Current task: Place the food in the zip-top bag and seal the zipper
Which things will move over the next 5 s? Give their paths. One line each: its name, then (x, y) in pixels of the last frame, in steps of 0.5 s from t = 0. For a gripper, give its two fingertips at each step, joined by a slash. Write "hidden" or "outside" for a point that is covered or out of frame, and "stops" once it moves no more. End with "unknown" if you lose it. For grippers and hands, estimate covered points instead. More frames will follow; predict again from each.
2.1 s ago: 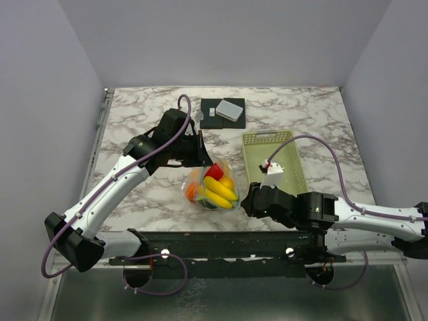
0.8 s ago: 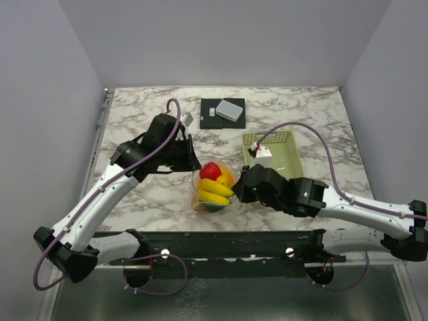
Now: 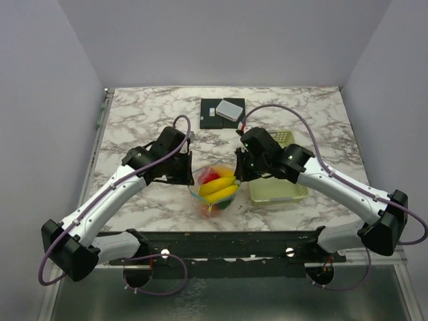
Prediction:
clear zip-top bag with blue zipper: (215, 188) (216, 183) (216, 180) (216, 179) (213, 182) (209, 187) (215, 185) (220, 187) stops
yellow banana bunch: (219, 189) (216, 193) (215, 192) (216, 190) (211, 187) (211, 191) (215, 190) (217, 195) (215, 197) stops
red bell pepper: (210, 178) (212, 177) (211, 176) (211, 173) (209, 173) (201, 181) (207, 177) (214, 175) (214, 177) stops
orange fruit: (208, 208) (210, 201) (211, 197) (210, 198) (208, 204) (203, 209) (208, 206) (205, 204) (204, 203) stops
yellow lemon: (225, 173) (226, 171) (227, 168) (225, 169) (223, 174) (219, 178) (221, 171) (228, 176) (229, 181) (229, 185) (228, 186)
yellow-orange peach: (211, 189) (218, 170) (218, 164) (216, 165) (204, 185) (190, 197) (205, 188) (217, 170) (213, 179) (211, 183) (211, 183)
dark green vegetable: (224, 201) (226, 191) (226, 186) (226, 186) (223, 194) (220, 196) (225, 194) (227, 191) (225, 196) (224, 198) (222, 199)
robot's left gripper: (194, 182)/(194, 182) (196, 177)/(196, 177) (197, 174)/(197, 174) (203, 170)/(203, 170) (210, 171)/(210, 171) stops
robot's right gripper: (236, 175)/(236, 175) (234, 174)/(234, 174) (235, 172)/(235, 172) (231, 169)/(231, 169) (217, 170)/(217, 170) (211, 174)/(211, 174) (218, 168)/(218, 168) (226, 168)/(236, 163) (220, 175)/(229, 170) (218, 194)/(226, 189) (211, 199)/(221, 193)

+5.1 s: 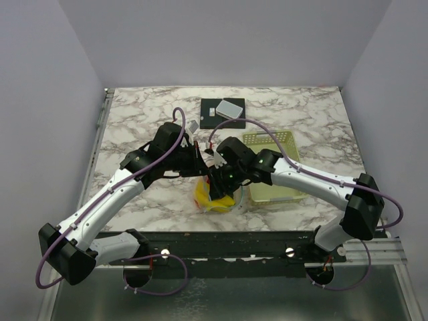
clear zip-top bag with blue zipper: (218, 188) (219, 188) (219, 188) (218, 186) (217, 184) (215, 183) (213, 181) (213, 179) (213, 178) stops
yellow banana bunch: (214, 198) (216, 197) (221, 194) (228, 184) (222, 178) (220, 177) (220, 178) (220, 176) stops
red bell pepper: (214, 179) (215, 178) (217, 175) (213, 174) (208, 177) (205, 178) (204, 177) (202, 175) (201, 174) (201, 174) (201, 178)
orange fruit: (203, 200) (204, 199) (201, 196) (203, 197) (208, 199) (209, 200) (208, 199) (207, 198) (208, 197) (209, 198) (213, 200)
yellow lemon: (228, 186) (229, 185) (229, 185) (227, 182) (226, 179) (226, 177) (225, 175) (225, 172) (225, 170) stops
yellow-orange peach: (211, 183) (211, 183) (211, 184) (211, 185) (203, 187) (198, 187) (197, 186) (196, 185) (195, 185) (196, 186) (199, 191)
dark green vegetable: (221, 199) (220, 201) (215, 203) (220, 197) (226, 193) (228, 191) (228, 190) (226, 188) (226, 187) stops
robot's left gripper: (210, 172)/(210, 172) (210, 172)/(210, 172) (210, 171)/(210, 171) (210, 170)/(210, 170) (211, 169)/(211, 169) (213, 166)/(213, 166) (213, 164)/(213, 164) (213, 162)/(213, 162) stops
robot's right gripper: (211, 198)/(217, 194) (214, 196)/(219, 193) (222, 194)/(227, 191) (229, 182)/(235, 182) (219, 173)/(225, 173) (216, 174)/(226, 175) (225, 165)/(236, 166) (230, 180)/(238, 179) (224, 192)/(234, 191) (224, 187)/(231, 187) (226, 184)/(226, 184)

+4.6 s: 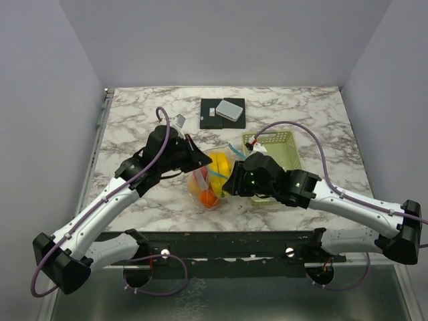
clear zip-top bag with blue zipper: (213, 177) (215, 176) (214, 177) (214, 184) (215, 200) (215, 220) (212, 229) (208, 226) (206, 220) (206, 214) (203, 211)
yellow banana bunch: (219, 173) (219, 173) (215, 174) (213, 181) (212, 199) (209, 221) (203, 231) (199, 229) (197, 224) (197, 216) (195, 214)
red bell pepper: (201, 174) (201, 179) (201, 181) (203, 192) (208, 212) (213, 235) (209, 246) (207, 243) (206, 239) (207, 230) (203, 228)
orange fruit: (209, 198) (215, 201) (219, 203) (226, 208) (237, 216) (244, 226) (240, 233) (236, 226) (234, 219) (234, 212) (231, 210)
yellow lemon: (225, 168) (225, 166) (222, 166) (219, 172) (213, 187) (205, 208) (199, 219) (195, 218) (196, 213) (197, 206) (196, 205)
yellow-orange peach: (196, 186) (200, 192) (204, 197) (211, 207) (223, 224) (234, 242) (231, 251) (229, 245) (227, 239) (227, 231) (222, 229)
dark green vegetable: (225, 186) (227, 184) (227, 183) (227, 184) (225, 193) (220, 206) (213, 214) (208, 211) (207, 205) (209, 199) (209, 198)
robot's left gripper: (212, 160)/(212, 160) (210, 162)/(210, 162) (200, 159)/(202, 159) (187, 153)/(193, 153) (185, 151)/(196, 155) (200, 160)/(208, 176) (217, 176)/(216, 197) (217, 191)/(209, 214) (215, 195)/(207, 218) (217, 186)/(213, 209) (213, 188)/(213, 205)
robot's right gripper: (224, 187)/(230, 187) (226, 182)/(226, 182) (224, 179)/(224, 179) (230, 188)/(230, 188) (232, 198)/(232, 198) (229, 211)/(229, 211) (223, 221)/(223, 220) (217, 215)/(217, 214) (216, 205)/(216, 205) (212, 196)/(212, 196) (214, 193)/(214, 193)

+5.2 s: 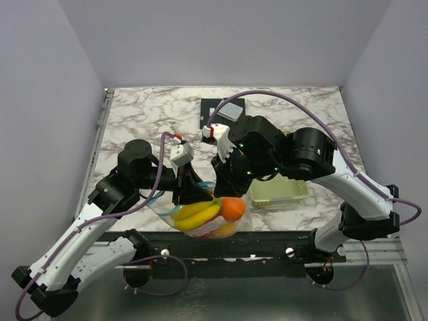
clear zip-top bag with blue zipper: (203, 211) (200, 210) (199, 209) (199, 208) (200, 208) (201, 207) (206, 214) (211, 221) (215, 225) stops
yellow banana bunch: (196, 214) (195, 213) (195, 212) (195, 211) (195, 211) (195, 210) (198, 215) (200, 221) (201, 224) stops
red bell pepper: (204, 227) (202, 226) (201, 224) (201, 224) (201, 224) (202, 223) (208, 229) (213, 235) (216, 238) stops
orange fruit: (232, 208) (231, 209) (230, 209) (230, 209) (231, 208) (231, 207) (235, 213) (239, 218) (240, 222) stops
yellow lemon: (197, 205) (196, 204) (195, 203) (195, 203) (195, 202) (196, 201) (198, 206) (200, 211) (201, 215) stops
yellow-orange peach: (223, 228) (219, 227) (218, 226) (218, 225) (219, 225) (220, 225) (227, 230) (233, 236) (237, 240) stops
dark green vegetable: (210, 199) (210, 200) (211, 200) (212, 200) (212, 200) (213, 200) (216, 206) (219, 213) (221, 217) stops
robot's right gripper: (216, 193)/(216, 193) (222, 196)/(227, 186) (223, 203)/(228, 186) (217, 199)/(220, 182) (215, 196)/(218, 186) (216, 190)/(216, 190) (215, 199)/(215, 199) (214, 209)/(214, 209) (209, 209)/(209, 209) stops

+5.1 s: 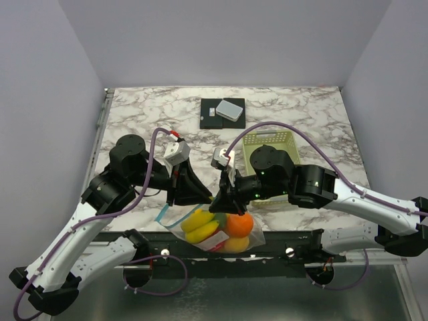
clear zip-top bag with blue zipper: (214, 227) (216, 224) (219, 221) (228, 213) (234, 203) (244, 190) (257, 179) (266, 175) (268, 174) (266, 175) (251, 188)
yellow banana bunch: (200, 225) (202, 222) (204, 219) (211, 209) (226, 203) (237, 191) (249, 180) (259, 175) (260, 171) (251, 165) (234, 180)
red bell pepper: (215, 241) (216, 239) (217, 236) (225, 226) (241, 218) (250, 206) (262, 195) (270, 190) (270, 188) (256, 185) (245, 198)
orange fruit: (239, 224) (242, 222) (244, 221) (251, 212) (265, 197) (271, 179) (282, 167) (292, 163) (295, 167) (289, 182) (274, 190)
yellow lemon: (201, 217) (203, 214) (205, 211) (213, 203) (227, 197) (237, 185) (249, 175) (259, 170) (261, 167) (256, 162) (239, 176)
yellow-orange peach: (236, 243) (238, 241) (239, 239) (245, 229) (263, 216) (269, 201) (281, 191) (290, 188) (291, 190) (276, 197) (266, 205)
dark green vegetable: (220, 219) (222, 217) (224, 215) (231, 205) (245, 192) (254, 177) (266, 166) (276, 162) (278, 162) (271, 166) (253, 179)
robot's left gripper: (213, 196)/(212, 201) (213, 198)/(213, 199) (214, 196)/(214, 196) (214, 194)/(214, 194) (216, 191)/(216, 192) (216, 189)/(216, 189) (216, 189)/(216, 189) (215, 190)/(215, 190) (213, 181)/(216, 190) (206, 158)/(215, 170) (209, 157)/(217, 178)
robot's right gripper: (209, 209)/(209, 209) (209, 209)/(209, 209) (215, 201)/(215, 201) (226, 189)/(226, 189) (244, 174)/(244, 174) (257, 156)/(257, 156) (277, 142)/(277, 142) (288, 139)/(288, 139) (288, 138)/(288, 138) (271, 148)/(271, 148) (248, 163)/(248, 163)

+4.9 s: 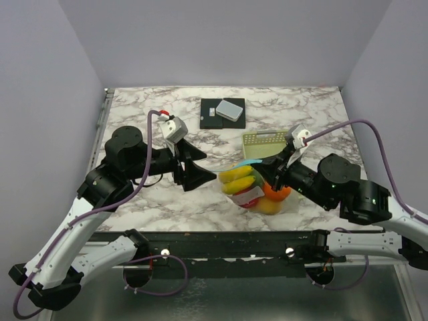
clear zip-top bag with blue zipper: (253, 187) (242, 192) (232, 196) (224, 198) (223, 194) (213, 180) (201, 160) (193, 148) (199, 148) (209, 161) (198, 171)
yellow banana bunch: (237, 179) (225, 185) (214, 191) (207, 193) (206, 190) (202, 180) (193, 165) (187, 153) (194, 154) (207, 168) (189, 160)
red bell pepper: (247, 197) (236, 202) (226, 207) (220, 212) (218, 209) (213, 194) (207, 174) (195, 153) (200, 150) (208, 162) (198, 169)
orange fruit: (276, 189) (265, 192) (255, 195) (249, 198) (248, 195) (238, 177) (221, 150) (203, 133) (207, 133) (215, 150) (205, 165)
yellow lemon: (241, 175) (230, 180) (218, 185) (211, 187) (210, 185) (204, 174) (193, 159) (187, 147) (194, 147) (205, 162) (195, 167)
yellow-orange peach: (268, 205) (259, 208) (249, 212) (243, 217) (241, 213) (232, 195) (221, 171) (204, 147) (208, 145) (216, 158) (204, 162)
dark green vegetable: (255, 178) (244, 182) (233, 186) (228, 187) (227, 186) (220, 171) (207, 153) (193, 138) (198, 139) (209, 155) (203, 170)
robot's left gripper: (208, 156)/(217, 175) (211, 159)/(218, 180) (214, 160)/(219, 182) (216, 170)/(218, 179) (218, 174)/(218, 174) (216, 161)/(216, 161) (203, 140)/(203, 140) (188, 125)/(188, 125) (197, 128)/(197, 128) (220, 152)/(220, 152) (218, 181)/(218, 181)
robot's right gripper: (252, 161)/(252, 161) (235, 167)/(235, 167) (226, 169)/(226, 169) (221, 170)/(221, 170) (221, 170)/(221, 170) (241, 164)/(248, 158) (255, 164)/(265, 159) (253, 164)/(265, 158) (255, 165)/(268, 159) (259, 168)/(272, 161) (261, 172)/(275, 165)

